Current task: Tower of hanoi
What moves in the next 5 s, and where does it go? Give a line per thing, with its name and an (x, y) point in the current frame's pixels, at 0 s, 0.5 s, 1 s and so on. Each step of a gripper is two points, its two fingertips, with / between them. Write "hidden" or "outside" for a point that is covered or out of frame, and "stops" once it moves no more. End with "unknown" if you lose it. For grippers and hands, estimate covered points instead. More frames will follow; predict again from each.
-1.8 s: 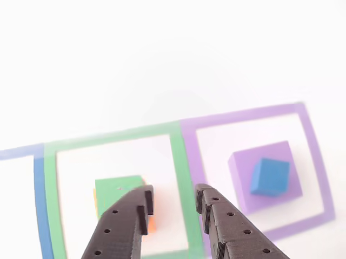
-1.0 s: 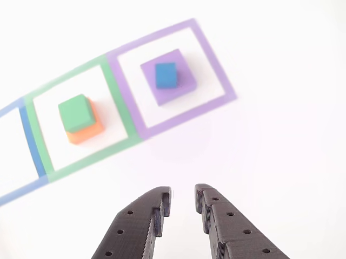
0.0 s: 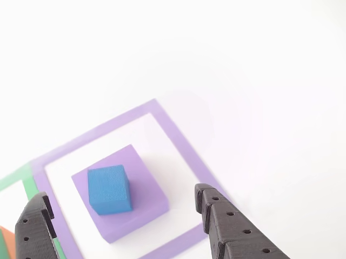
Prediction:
small blue cube: (110, 190) (124, 203) (132, 205) (140, 207) (151, 207) (169, 206) stops
large purple square block: (121, 194) (136, 212) (144, 213) (151, 214) (158, 214) (169, 212) (194, 207) (238, 161) (271, 129) (297, 163) (323, 216)
black two-finger gripper: (43, 193)/(200, 186) (43, 193)/(200, 186) (58, 191)/(200, 186) (74, 189)/(200, 186) (96, 187)/(200, 186) (137, 186)/(201, 186) stops

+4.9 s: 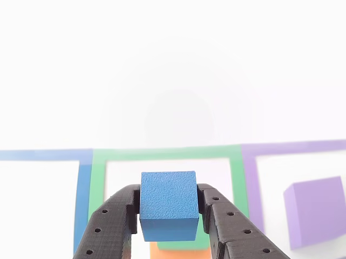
small blue cube: (169, 206) (169, 206) (169, 206) (169, 206) (169, 207) (159, 227) (142, 198) (102, 152) (56, 144) hidden hidden
large purple square block: (321, 212) (329, 232) (334, 239) (336, 234) (336, 224) (324, 228) (286, 189) (219, 130) (154, 118) (129, 146) (105, 174)
black two-finger gripper: (137, 186)/(201, 186) (137, 186)/(201, 186) (137, 186)/(201, 186) (126, 186)/(201, 186) (109, 186)/(200, 186) (91, 187)/(200, 186) (122, 188)/(200, 186) (163, 188)/(200, 186) (143, 191)/(200, 186) (88, 197)/(200, 186) (33, 203)/(200, 186)

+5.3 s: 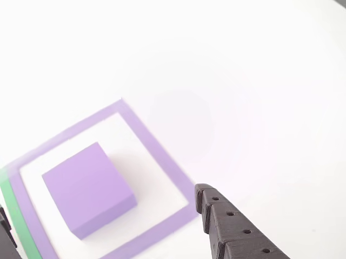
large purple square block: (90, 190) (83, 198) (75, 206) (77, 209) (79, 195) (79, 196) (92, 202) (102, 198) (112, 189) (127, 182) (136, 173)
black two-finger gripper: (0, 207)/(200, 186) (0, 214)/(200, 186) (0, 221)/(200, 186) (0, 224)/(200, 186) (0, 224)/(200, 186) (0, 221)/(200, 186) (0, 218)/(200, 186) (6, 205)/(200, 186) (39, 194)/(200, 186) (58, 191)/(203, 186) (67, 189)/(205, 186)

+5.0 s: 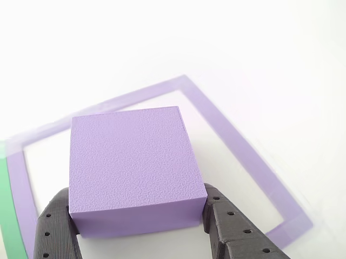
small blue cube: hidden hidden (43, 208) (123, 192) (203, 177) (283, 162) hidden hidden hidden hidden hidden

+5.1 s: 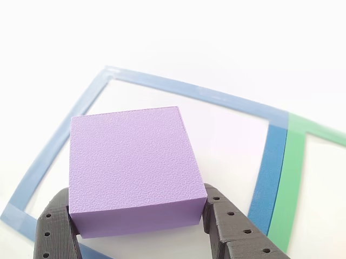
small blue cube: hidden hidden hidden (300, 192) (229, 130) (184, 134) (161, 177) (137, 199) (128, 203) (138, 200) (152, 197)
large purple square block: (136, 173) (138, 208) (128, 219) (103, 174) (84, 130) (52, 151) (11, 198) (1, 234) hidden hidden hidden
black two-finger gripper: (67, 189)/(205, 186) (60, 190)/(202, 186) (75, 189)/(200, 186) (129, 187)/(200, 186) (169, 188)/(200, 186) (135, 190)/(200, 186) (51, 194)/(200, 186) (28, 197)/(200, 186) (29, 197)/(200, 186) (58, 194)/(200, 186) (93, 190)/(201, 186)

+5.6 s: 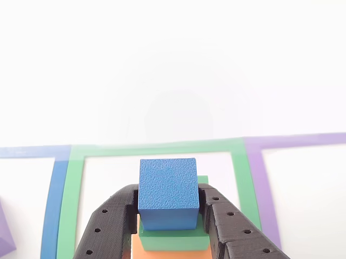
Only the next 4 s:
large purple square block: (0, 227) (0, 227) (44, 202) (106, 149) (144, 130) (157, 171) (159, 203) (158, 211) (154, 208)

